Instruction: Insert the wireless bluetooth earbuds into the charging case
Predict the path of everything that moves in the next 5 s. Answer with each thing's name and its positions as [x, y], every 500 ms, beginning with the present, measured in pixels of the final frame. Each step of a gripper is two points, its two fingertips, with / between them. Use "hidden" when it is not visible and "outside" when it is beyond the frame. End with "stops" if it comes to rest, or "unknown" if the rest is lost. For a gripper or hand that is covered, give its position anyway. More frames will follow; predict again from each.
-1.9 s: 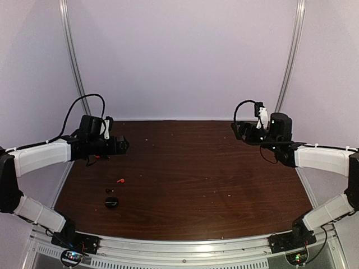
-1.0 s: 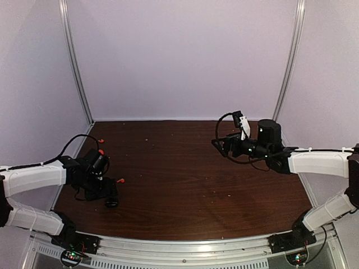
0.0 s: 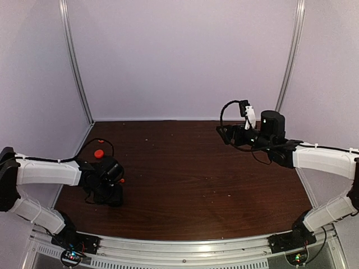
black charging case: [114, 201] [152, 197] [177, 194] [185, 195] [186, 195] [187, 194] [188, 189] [195, 168] [202, 147] [203, 147] [199, 155]
robot's left gripper: [110, 201]/[122, 201] [147, 191]/[158, 198] [177, 185]/[183, 198] [186, 186]/[189, 201] [188, 187]/[190, 202] [189, 186]/[191, 201] [183, 173]/[190, 198] [177, 150]/[194, 169] [191, 146]/[206, 160] [194, 144]/[205, 155] [195, 148]/[203, 159]
robot's right gripper: [218, 128]/[234, 126] [208, 152]/[220, 152] [202, 173]/[209, 176] [196, 183]/[200, 185] [190, 188]/[193, 190] [186, 193]/[187, 194] [187, 186]/[189, 187] [201, 148]/[202, 148] [202, 146]/[203, 146] [202, 148]/[203, 148] [202, 151]/[203, 151]

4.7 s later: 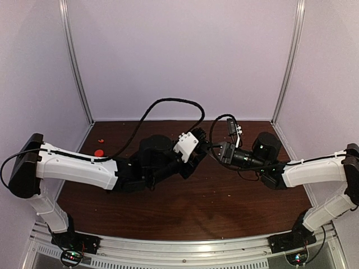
black charging case: [203, 147] [196, 160] [181, 176] [153, 185] [140, 174] [139, 174] [144, 175] [149, 176] [153, 177] [162, 188] [174, 213]
robot's left gripper: [195, 144]/[204, 154] [194, 152]/[201, 164] [196, 160]/[197, 165] [169, 163]/[177, 176] [129, 169]/[143, 173] [129, 169]/[142, 172] [141, 174]/[150, 176] [144, 173]/[155, 176] [149, 174]/[156, 178] [161, 182]/[166, 185] [177, 213]/[176, 217]
robot's right gripper: [202, 147]/[203, 148] [202, 153]/[204, 154] [200, 165]/[201, 165] [208, 167]/[212, 167] [207, 169]/[211, 169] [207, 169]/[211, 169] [208, 168]/[211, 169] [207, 169]/[211, 169] [214, 162]/[222, 154] [216, 176]/[222, 160] [203, 215]/[202, 189]

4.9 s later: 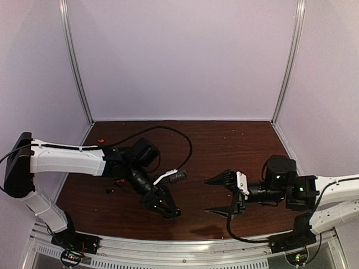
black charging case: [174, 212] [177, 214] [179, 216] [180, 217] [187, 206] [198, 183] [196, 175] [192, 172] [191, 171] [192, 166] [194, 163]
robot's left gripper: [176, 211]/[175, 216] [183, 214]/[179, 217] [187, 218]/[182, 221] [189, 218]/[184, 221] [189, 195]/[181, 207] [167, 152]/[169, 174] [177, 155]/[184, 190] [187, 163]/[190, 190] [190, 162]/[193, 180] [190, 158]/[193, 174] [192, 155]/[196, 171]
robot's right gripper: [204, 209]/[205, 183] [194, 225]/[192, 202] [186, 224]/[184, 205] [182, 223]/[180, 213] [185, 216]/[185, 207] [201, 182]/[202, 176] [196, 179]/[196, 176] [192, 175]/[192, 174] [190, 176]/[190, 174] [190, 173]/[189, 171] [192, 167]/[192, 167]

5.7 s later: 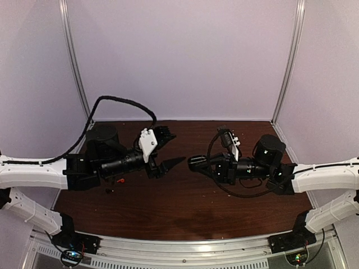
robot's left gripper: [176, 137]/[185, 158] [187, 152]/[190, 165] [191, 157]/[193, 167] [184, 145]/[187, 154] [149, 132]/[157, 137] [106, 152]/[117, 149] [99, 159]/[109, 155] [99, 158]/[107, 154] [104, 156]/[110, 153] [108, 155]/[110, 154] [133, 160]/[136, 160]
robot's right gripper: [196, 167]/[196, 164] [196, 170]/[197, 166] [195, 173]/[196, 168] [194, 178]/[194, 173] [197, 173]/[197, 167] [199, 171]/[199, 166] stops

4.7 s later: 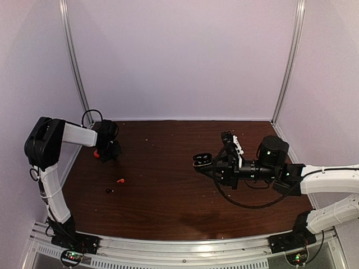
black charging case: [203, 161] [203, 163] [203, 163] [204, 163] [204, 163] [204, 163] [204, 162] [206, 156] [209, 149] [209, 147] [207, 147]
black earbud: hidden hidden [132, 165] [132, 165] [132, 165] [132, 167] [132, 167] [143, 150] [157, 133] [175, 131] [188, 138]
robot's left gripper: [114, 155]/[116, 155] [136, 160]/[142, 160] [137, 147]/[145, 152] [136, 157]/[142, 161] [134, 164]/[140, 168] [132, 165]/[137, 169] [133, 166]/[135, 168] [137, 163]/[139, 165] [156, 130]/[158, 132] [174, 126]/[176, 130] [187, 133]/[189, 138]
robot's right gripper: [201, 170]/[202, 165] [201, 171]/[202, 166] [201, 172]/[202, 167] [202, 171]/[203, 167] [202, 171]/[203, 167] [202, 171]/[203, 167] [202, 171]/[203, 167] [202, 168]/[203, 164] [206, 158]/[207, 153] [205, 156]/[206, 149] [204, 155]/[206, 149]

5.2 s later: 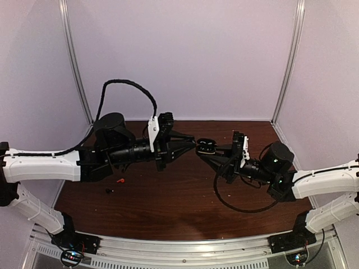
black charging case: [206, 147] [206, 146] [206, 146] [206, 146] [206, 147] [205, 149] [205, 149] [205, 148] [205, 148] [204, 151] [203, 159]
black earbud: [195, 142] [199, 140] [200, 140] [202, 141] [201, 143] [200, 146] [200, 146] [201, 147] [201, 148] [201, 151] [199, 159]
robot's left gripper: [193, 139]/[195, 144] [198, 137]/[199, 142] [199, 136]/[201, 141] [200, 138]/[201, 143] [199, 140]/[200, 145] [197, 142]/[199, 147] [197, 143]/[199, 148] [196, 141]/[199, 150] [192, 136]/[199, 153] [182, 141]/[186, 159] [186, 152]/[186, 159]
robot's right gripper: [202, 155]/[204, 149] [201, 154]/[203, 148] [201, 154]/[203, 148] [201, 154]/[203, 148] [201, 156]/[202, 150] [200, 158]/[202, 153] [200, 158]/[202, 153] [200, 157]/[202, 152] [200, 157]/[202, 151] [201, 160]/[202, 154] [199, 168]/[200, 162]

